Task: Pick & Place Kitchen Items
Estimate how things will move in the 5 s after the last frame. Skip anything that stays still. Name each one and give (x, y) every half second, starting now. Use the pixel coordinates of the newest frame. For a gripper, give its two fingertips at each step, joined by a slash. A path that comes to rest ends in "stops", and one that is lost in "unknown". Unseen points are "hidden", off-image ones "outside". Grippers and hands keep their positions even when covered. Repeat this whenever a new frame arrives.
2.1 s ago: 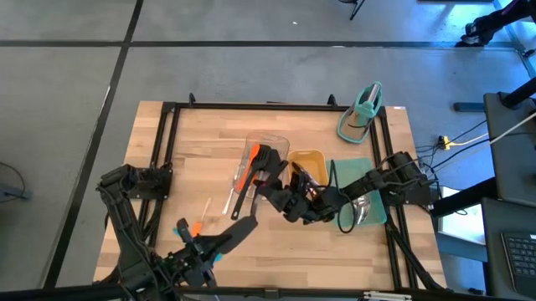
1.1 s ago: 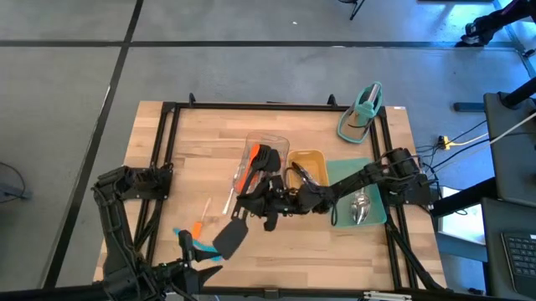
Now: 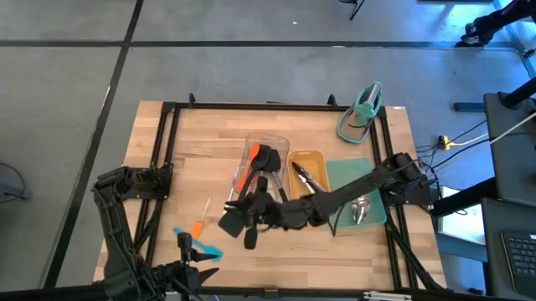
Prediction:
large black turner with wide blade: (238, 217) (261, 220) (281, 207) (274, 184) (266, 168) (286, 194) (295, 169) (291, 169) (280, 159) (320, 157) (315, 155)
robot's left gripper: (218, 256)/(219, 267) (222, 249)/(224, 259) (242, 214)/(246, 221) (242, 196)/(245, 200) (236, 211)/(237, 212) (236, 212)/(236, 212) (241, 199)/(241, 200) stops
robot's right gripper: (224, 207)/(225, 204) (255, 214)/(258, 210) (275, 204)/(278, 201) (265, 159)/(269, 156) (261, 130)/(264, 128) (281, 182)/(285, 180) (289, 154)/(293, 152) (290, 152)/(294, 150) (276, 145)/(280, 142) (316, 135)/(320, 133) (295, 138)/(300, 135)

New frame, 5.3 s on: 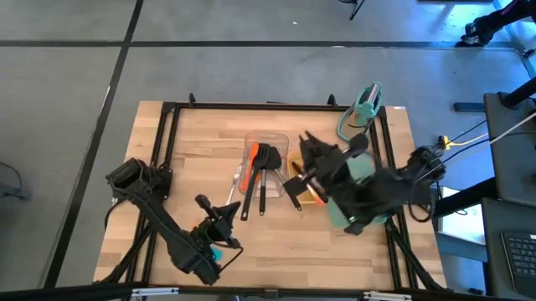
large black turner with wide blade: (312, 153) (354, 130) (353, 147) (343, 164) (348, 158) (342, 153) (328, 157) (313, 171) (298, 190) (290, 212) (291, 247)
robot's left gripper: (240, 201)/(240, 202) (239, 203)/(239, 204) (239, 202)/(240, 202) (238, 204)/(238, 205) (238, 204)/(239, 204) (251, 201)/(251, 202) (259, 183)/(259, 183) (267, 195)/(267, 195) (263, 215)/(263, 215) (268, 237)/(268, 237) outside
robot's right gripper: (301, 134)/(305, 131) (354, 108)/(358, 106) (349, 126)/(352, 123) (339, 148)/(341, 147) (356, 135)/(357, 135) (353, 127)/(355, 127) (336, 131)/(339, 131) (314, 149)/(316, 148) (295, 175)/(298, 173) (279, 198)/(283, 195) (278, 254)/(279, 249)

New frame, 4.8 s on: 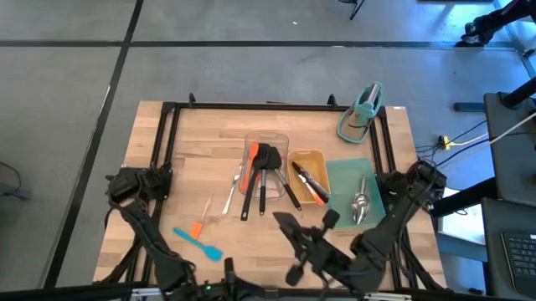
large black turner with wide blade: (290, 228) (293, 274) (296, 288) hidden (261, 281) (259, 269) (263, 268) (270, 262) (258, 246) (260, 212) (261, 179)
robot's left gripper: (264, 287)/(264, 287) outside outside outside (278, 286)/outside (282, 270)/(281, 292) (285, 270)/(284, 286) (278, 275)/(278, 279) (255, 263)/(256, 267) (258, 218)/(261, 222) (258, 179)/(261, 182)
robot's right gripper: (280, 225)/(282, 221) (284, 291)/(284, 286) outside outside outside/(276, 299) (264, 282)/(262, 277) (261, 273)/(261, 268) (261, 268)/(260, 258) (273, 253)/(282, 231) (268, 216)/(285, 201) (261, 198)/(279, 185)

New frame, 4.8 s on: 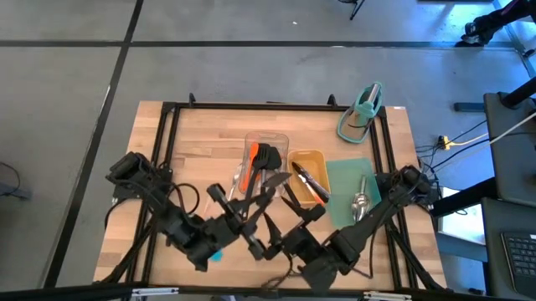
large black turner with wide blade: (267, 193) (253, 159) (249, 162) (250, 163) (250, 164) (250, 165) (251, 166) (253, 191) (255, 217) hidden hidden
robot's left gripper: (268, 195)/(271, 199) (242, 155)/(245, 159) (234, 162)/(237, 166) (231, 166)/(234, 170) (239, 164)/(243, 168) (238, 166)/(241, 170) (238, 169)/(243, 175) (229, 193)/(242, 213) (220, 238)/(227, 256) (211, 262)/(214, 282) outside
robot's right gripper: (265, 211)/(282, 196) (260, 166)/(274, 156) (256, 165)/(272, 151) (237, 189)/(250, 171) (233, 173)/(249, 156) (234, 171)/(246, 157) (239, 166)/(246, 159) (256, 146)/(264, 140) (247, 219)/(251, 210) outside outside

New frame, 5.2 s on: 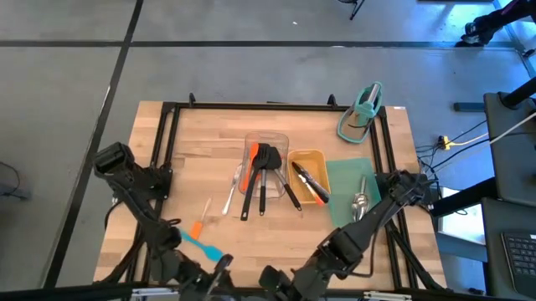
large black turner with wide blade: hidden hidden hidden hidden (229, 276) (227, 272) (228, 266) (239, 246) (247, 220) (257, 189) (265, 169)
robot's left gripper: outside (238, 297)/outside outside (243, 296)/outside (239, 292)/outside (240, 291)/outside (242, 289)/(236, 295) (239, 280)/(237, 284) (237, 241)/(238, 245) (264, 203)/(264, 207) (277, 172)/(278, 175)
robot's right gripper: outside outside outside outside (252, 292)/(246, 286) (243, 284)/(238, 277) (243, 286)/(238, 280) (245, 284)/(236, 270) (261, 257)/(254, 238) (288, 268)/(286, 248) outside/(282, 296)

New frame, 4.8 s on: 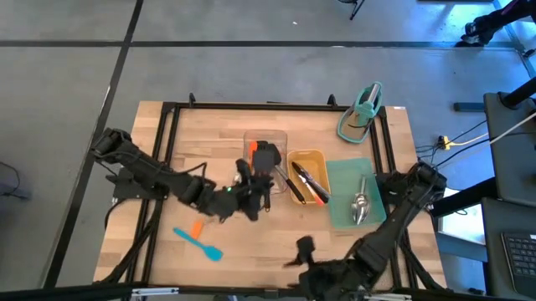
large black turner with wide blade: (263, 171) (267, 166) (271, 161) stops
robot's left gripper: (273, 180)/(274, 184) (283, 168)/(283, 172) (291, 159)/(292, 162) (289, 158)/(290, 162) (288, 165)/(289, 177) (290, 180)/(290, 197) (266, 239)/(253, 256) (232, 243)/(231, 259) (212, 230)/(218, 243) (219, 246)/(219, 247) (216, 256)/(216, 256)
robot's right gripper: (287, 283)/(283, 265) outside/(281, 286) outside/(292, 298) outside/(294, 299) outside/(294, 299) outside/(294, 299) outside/(295, 299) outside/(292, 298) (292, 299)/(282, 283) (290, 294)/(280, 279) (285, 287)/(276, 272)

